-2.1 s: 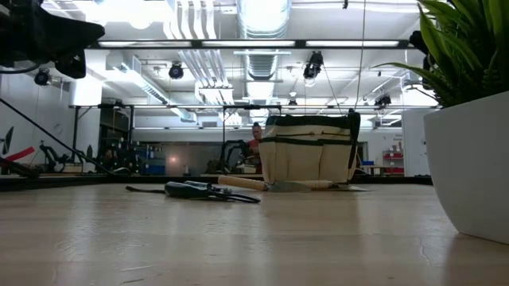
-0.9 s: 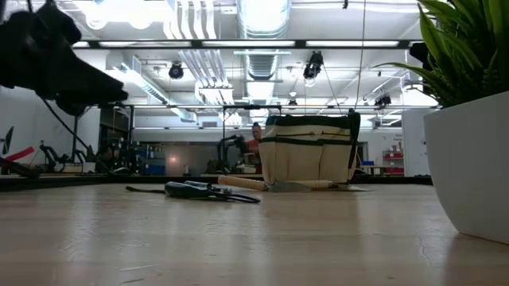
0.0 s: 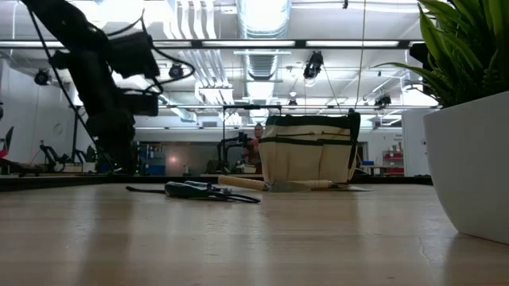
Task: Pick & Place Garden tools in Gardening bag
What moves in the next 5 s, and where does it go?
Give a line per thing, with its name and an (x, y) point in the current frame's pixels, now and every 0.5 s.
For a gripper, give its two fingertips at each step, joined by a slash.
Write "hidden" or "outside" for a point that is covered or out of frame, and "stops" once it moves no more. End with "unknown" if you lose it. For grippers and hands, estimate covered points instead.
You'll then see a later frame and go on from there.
dark green pruning shears: (210, 191) (210, 191) (217, 192) (235, 194) (252, 181) (250, 164) (247, 146) (245, 188) stops
robot's left gripper: (135, 169)/(135, 170) (130, 197)/(129, 200) (136, 202)/(136, 202) (184, 159)/(184, 159) (213, 115)/(213, 115) (230, 66)/(230, 66) (239, 42)/(239, 42) (243, 31)/(243, 31) (236, 118)/(240, 114) (258, 161)/(268, 159) (249, 171)/(260, 171)

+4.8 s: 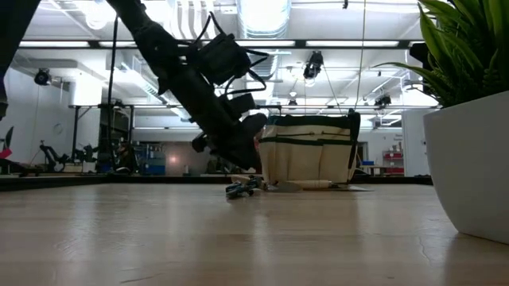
dark green pruning shears: (243, 188) (245, 188) (243, 185) (237, 165) (242, 106) (255, 100) (257, 88) (274, 93) (277, 95) (260, 98) (244, 102)
robot's left gripper: (250, 166)/(260, 166) (249, 180)/(259, 178) (255, 183)/(256, 183) (258, 141)/(259, 140) (253, 69)/(253, 69) (261, 58)/(262, 58) (259, 53)/(259, 53) (270, 57)/(271, 57) (286, 55)/(287, 55) (272, 57)/(272, 57) (253, 61)/(253, 61)

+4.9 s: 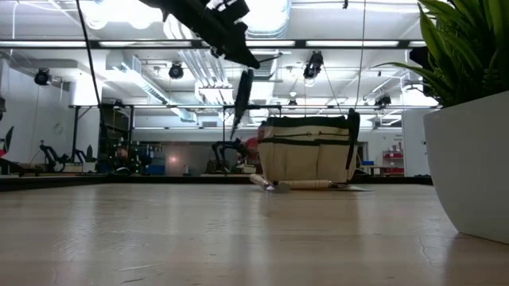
dark green pruning shears: (242, 102) (255, 103) (264, 106) (255, 112) (248, 117) (253, 122) (257, 127) (258, 131) (259, 135) stops
robot's left gripper: (255, 63)/(255, 63) (267, 58)/(267, 58) (270, 67)/(271, 67) (260, 77)/(260, 77) (243, 84)/(244, 84) (256, 71)/(256, 71) (258, 89)/(259, 89) (266, 92)/(266, 92) (258, 103)/(261, 103) (253, 84)/(260, 80) (261, 54)/(266, 47)

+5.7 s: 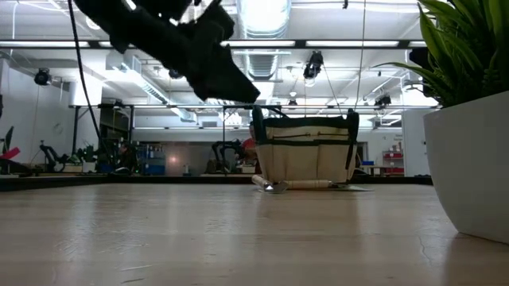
dark green pruning shears: (260, 137) (260, 137) (260, 137) (260, 137) (260, 137) (264, 137) (285, 135) stops
wooden-handled trowel: (269, 184) (269, 184) (269, 184) (267, 184) (258, 185) (243, 184) (231, 176) (299, 111) (346, 66) (356, 46) (355, 9)
beige canvas gardening bag: (307, 151) (307, 151) (307, 151) (307, 151) (307, 151) (310, 151) (328, 151) stops
robot's left gripper: (256, 98)/(261, 92) (275, 142)/(286, 138) (291, 149)/(306, 149) (276, 176)/(292, 182) (252, 184)/(267, 193) (234, 192)/(237, 195) (217, 168)/(217, 168) (285, 105)/(285, 105) (328, 66)/(328, 66) (342, 47)/(342, 46) (344, 5)/(344, 5)
robot's right gripper: (407, 83)/(407, 83) (407, 83)/(407, 83) (407, 84)/(407, 84) (407, 85)/(407, 85) (407, 86)/(407, 86) (407, 86)/(407, 86) (407, 86)/(407, 86) (407, 86)/(407, 86) (407, 85)/(407, 85) (409, 51)/(409, 51) (418, 40)/(418, 40)

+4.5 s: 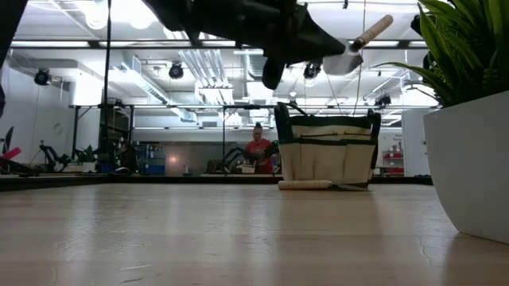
wooden-handled trowel: (356, 46) (355, 9) hidden hidden hidden hidden hidden hidden hidden hidden (355, 0)
robot's left gripper: (342, 47)/(342, 46) (344, 5)/(344, 5) (336, 6)/(336, 5) outside outside outside outside outside (339, 1)/outside (339, 7)/(339, 6) (338, 5)/outside
robot's right gripper: (409, 51)/(409, 51) (418, 40)/(418, 40) (386, 22)/(386, 22) (379, 6)/(379, 6) (365, 8)/outside (357, 31)/(356, 12) (354, 34)/(353, 21) (350, 30)/(349, 22) (346, 21)/(346, 13) (343, 19)/(343, 15) (343, 16)/(343, 16)

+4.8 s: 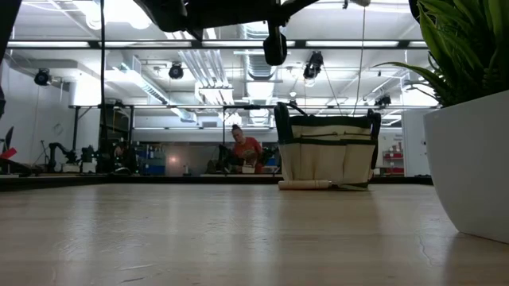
wooden-handled trowel: (355, 0) (355, 0) (351, 0) (347, 1) (343, 2) (341, 0) hidden hidden (341, 1) (347, 2) (362, 0)
robot's left gripper: (338, 9)/(338, 6) outside outside outside (336, 2)/outside outside outside outside outside outside outside
robot's right gripper: (343, 17)/(343, 16) (344, 15)/(344, 15) (344, 14)/(344, 14) (343, 14)/(343, 14) (342, 16)/(342, 16) (342, 19)/(342, 18) (339, 26)/(339, 18) (332, 37)/(330, 24) (331, 30)/(331, 30) (338, 19)/(338, 19) outside

